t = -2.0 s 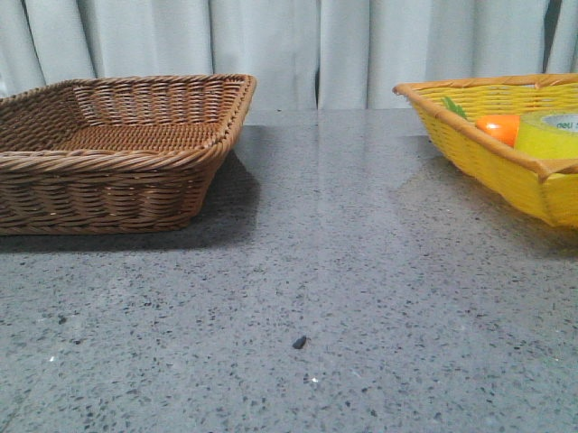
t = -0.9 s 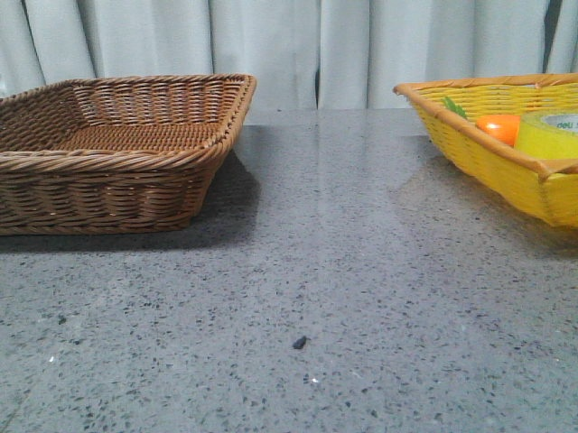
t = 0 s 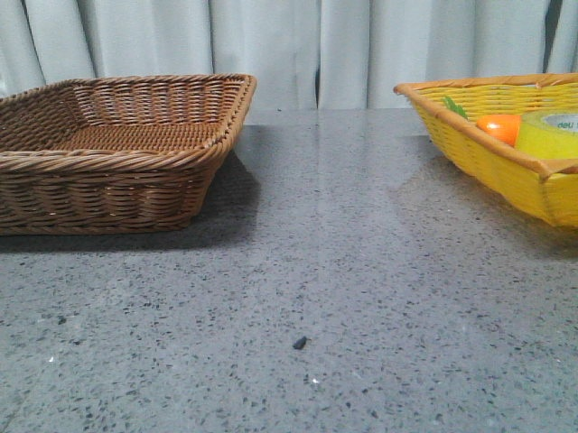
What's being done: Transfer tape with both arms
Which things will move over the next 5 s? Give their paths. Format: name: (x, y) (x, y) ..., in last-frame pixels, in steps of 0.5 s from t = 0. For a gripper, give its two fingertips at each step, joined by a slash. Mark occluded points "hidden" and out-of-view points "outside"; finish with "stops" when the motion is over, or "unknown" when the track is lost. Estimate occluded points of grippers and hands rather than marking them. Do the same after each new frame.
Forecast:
yellow tape roll: (573, 148) (573, 148) (573, 148) (573, 148) (573, 148) (573, 148) (576, 152) (576, 139) (495, 29) (392, 84) (362, 140)
right gripper: outside outside outside outside outside (523, 146)/(574, 135) (528, 172)/(559, 168) (529, 161)/(553, 158) outside (280, 128)/(310, 121) (272, 123)/(309, 123)

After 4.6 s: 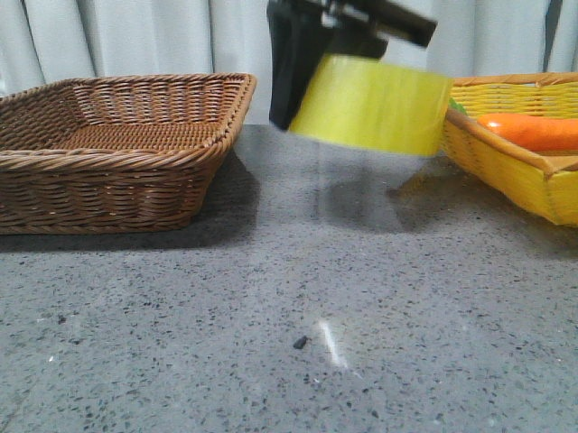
yellow tape roll: (371, 105) (360, 149) (350, 185) (350, 185) (350, 185) (350, 185) (349, 185) (346, 184) (304, 170) (207, 142) (110, 114)
left gripper: outside outside outside outside outside outside (374, 148)/(436, 164) (382, 188)/(417, 202) (342, 184)/(369, 198) (246, 153)/(272, 166) (150, 123)/(174, 134)
right gripper: (280, 128)/(310, 121) (270, 122)/(309, 123) (263, 116)/(309, 125) outside outside outside outside outside outside outside outside

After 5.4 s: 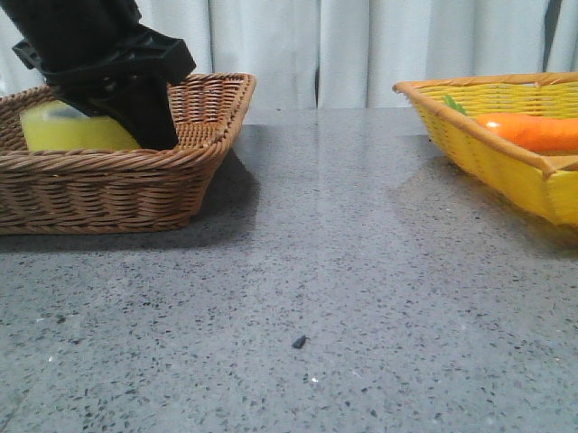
left gripper: (143, 149)/(168, 156) (119, 74)/(157, 77) outside outside outside outside outside outside outside outside outside

